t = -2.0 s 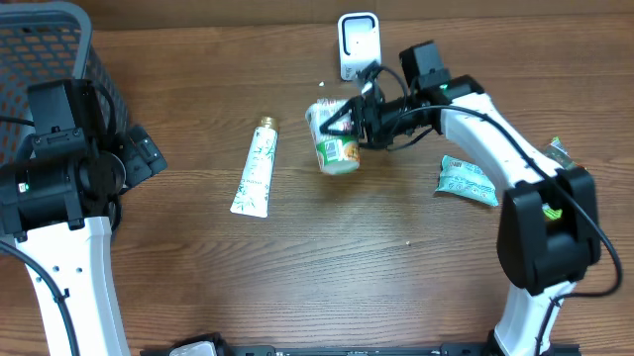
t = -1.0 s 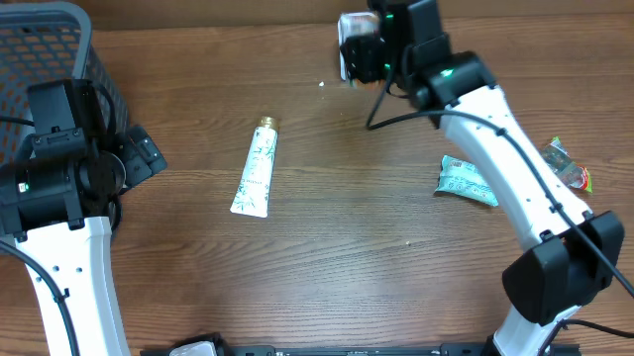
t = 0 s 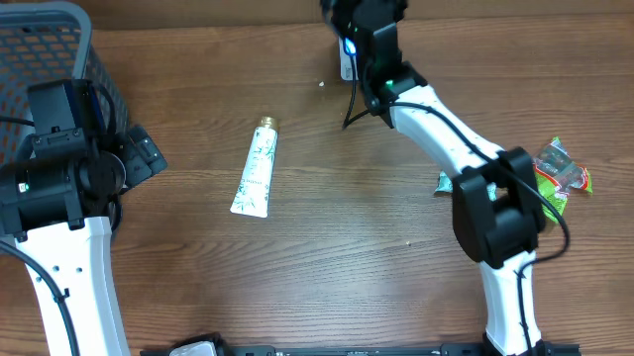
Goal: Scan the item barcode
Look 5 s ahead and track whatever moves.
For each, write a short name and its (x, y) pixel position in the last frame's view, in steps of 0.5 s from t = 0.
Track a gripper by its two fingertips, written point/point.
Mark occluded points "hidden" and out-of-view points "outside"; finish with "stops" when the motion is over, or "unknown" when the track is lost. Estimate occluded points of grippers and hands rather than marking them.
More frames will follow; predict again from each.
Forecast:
instant noodle cup: hidden (348, 2) (349, 2) (349, 5) (343, 10) (330, 14) (332, 20) (371, 5) (528, 84) (546, 120) (552, 136)
robot's right gripper: outside (342, 6)/outside (341, 6)/outside (357, 22)/outside (338, 25)/outside (335, 31)/(347, 1) (336, 44)/(351, 14) (366, 22)/(403, 1) (520, 76)/(550, 97) (550, 109)/(569, 137) (550, 123)/(565, 153)

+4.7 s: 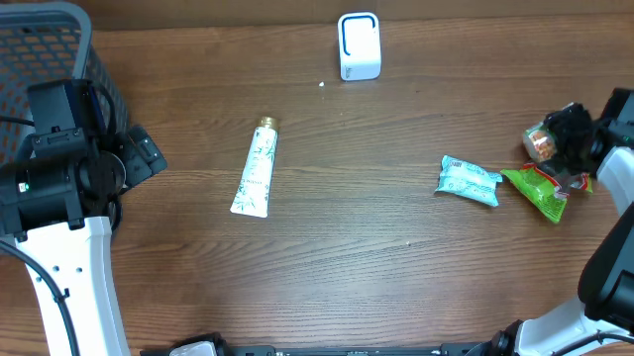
white tube with gold cap: (257, 168) (257, 168) (257, 168) (257, 168) (257, 168) (257, 168) (257, 168) (257, 168) (257, 168) (277, 170) (328, 168)
robot's right gripper: (551, 119)/(567, 148) (550, 123)/(565, 153) (548, 122)/(568, 158) (546, 121)/(571, 157) (546, 118)/(574, 154) (552, 63)/(578, 100) (336, 79)/(372, 84) (252, 132)/(290, 125) (250, 151)/(281, 144) (267, 154)/(282, 152) (348, 147)/(350, 147)

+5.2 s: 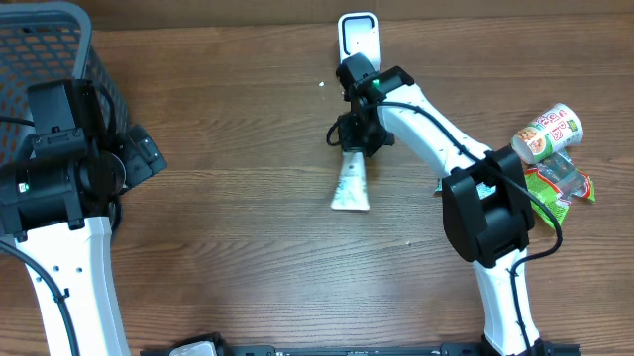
white tube with gold cap: (352, 166) (372, 160) (373, 156) (376, 155) (386, 152) (345, 163) (331, 165) (328, 167) (328, 167) (328, 167) (337, 153)
robot's right gripper: (361, 148)/(363, 148) (364, 140)/(375, 136) (338, 156)/(360, 147) (360, 152)/(383, 140) (390, 145)/(392, 144) (334, 149)/(337, 149) (317, 158)/(341, 161) (343, 129)/(376, 138) (333, 154)/(354, 159) (330, 160)/(342, 165) (330, 161)/(330, 161)

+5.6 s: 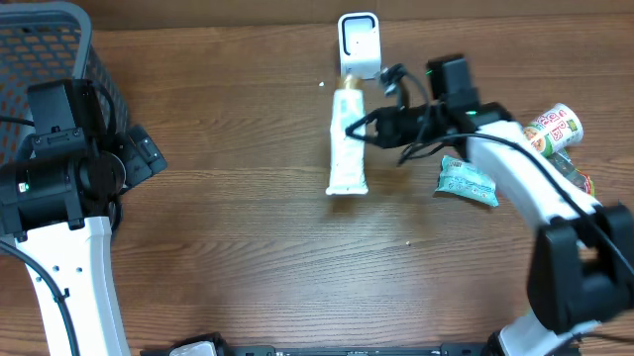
white tube with gold cap: (348, 136) (358, 134) (369, 131) (360, 119) hidden (399, 5) (386, 8) (385, 16) (388, 24) (391, 27) (421, 48)
robot's right gripper: (350, 131)/(350, 131) (360, 130)/(361, 130) (369, 126)/(370, 126) (359, 96)/(360, 96) (390, 11)/(391, 11) outside (381, 10)/(381, 9) (387, 22)/(387, 22) (387, 29)/(388, 28) (388, 29)/(388, 28) (419, 26)/(420, 25)

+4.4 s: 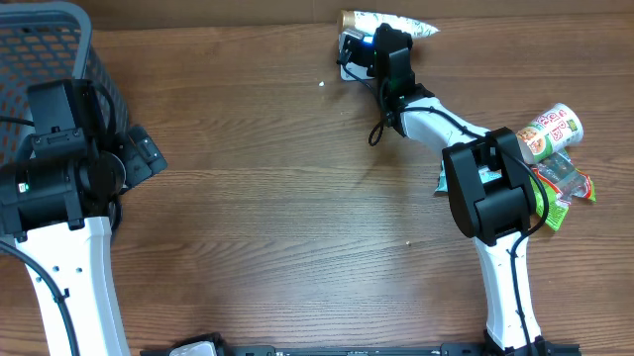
white tube with gold cap: (388, 25) (403, 36) (495, 98) (558, 144) (565, 162) (562, 171) stops
robot's right gripper: (387, 29)/(387, 29) (404, 35)/(404, 35) (538, 77)/(539, 77) (586, 135)/(586, 135) (573, 157)/(579, 165) (562, 153)/(570, 164) (555, 141)/(566, 151) (551, 155)/(568, 165) (553, 160)/(573, 170) (530, 148)/(579, 170) (559, 137)/(623, 156)

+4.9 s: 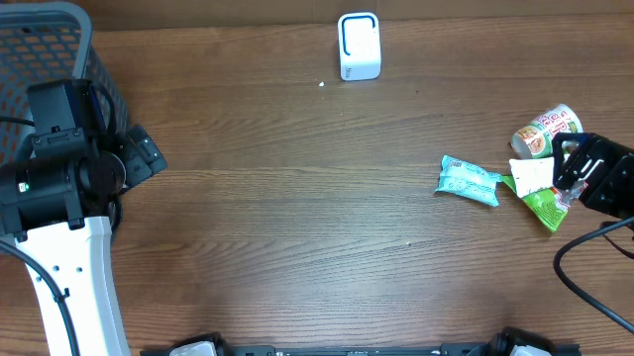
robot's left gripper: (87, 190)/(143, 155) (87, 190)/(143, 155) (87, 190)/(144, 155) (87, 190)/(144, 155) (87, 190)/(144, 155) (87, 190)/(144, 155) (87, 187)/(143, 152) (120, 152)/(176, 128) (152, 199)/(207, 187) (169, 212)/(223, 208) (175, 211)/(230, 210)
robot's right gripper: (556, 139)/(619, 159) (529, 119)/(604, 112) (460, 178)/(516, 163) (457, 200)/(511, 186) (451, 208)/(503, 195) stops

